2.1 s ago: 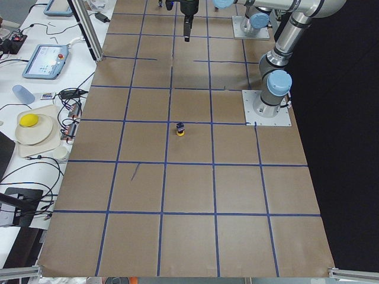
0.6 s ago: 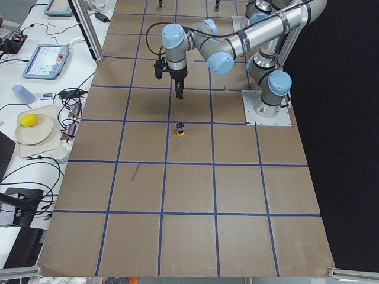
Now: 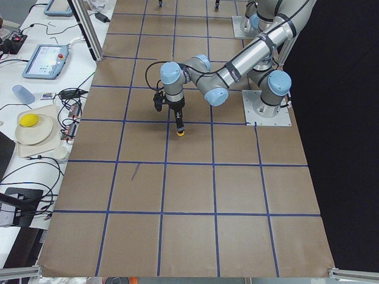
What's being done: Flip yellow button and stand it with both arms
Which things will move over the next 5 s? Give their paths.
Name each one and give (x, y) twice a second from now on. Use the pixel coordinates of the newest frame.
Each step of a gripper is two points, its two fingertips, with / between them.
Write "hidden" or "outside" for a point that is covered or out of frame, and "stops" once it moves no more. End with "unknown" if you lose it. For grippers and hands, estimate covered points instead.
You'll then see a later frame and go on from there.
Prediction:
yellow push button with black body: (180, 129) (180, 129) (180, 129) (180, 129) (181, 129) hidden hidden hidden (179, 13) (181, 5) hidden
black two-finger gripper: (180, 129)/(180, 122) (180, 131)/(180, 125) (181, 132)/(180, 127) (181, 132)/(180, 128) (181, 131)/(181, 127) (180, 115)/(180, 113) (178, 89)/(178, 90) (177, 62)/(177, 65) (179, 25)/(179, 27) (182, 5)/(182, 8) (183, 0)/(183, 3)

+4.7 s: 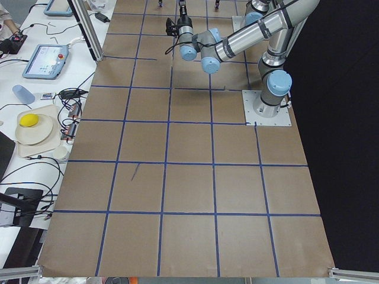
black two-finger gripper: (182, 1)/(182, 4) (183, 0)/(183, 3) (184, 0)/(184, 3) (184, 0)/(184, 2) (184, 0)/(184, 2) (184, 0)/(184, 2) (184, 0)/(184, 3) (184, 0)/(184, 4) (184, 0)/(184, 4) (183, 17)/(183, 17) (183, 33)/(183, 31)

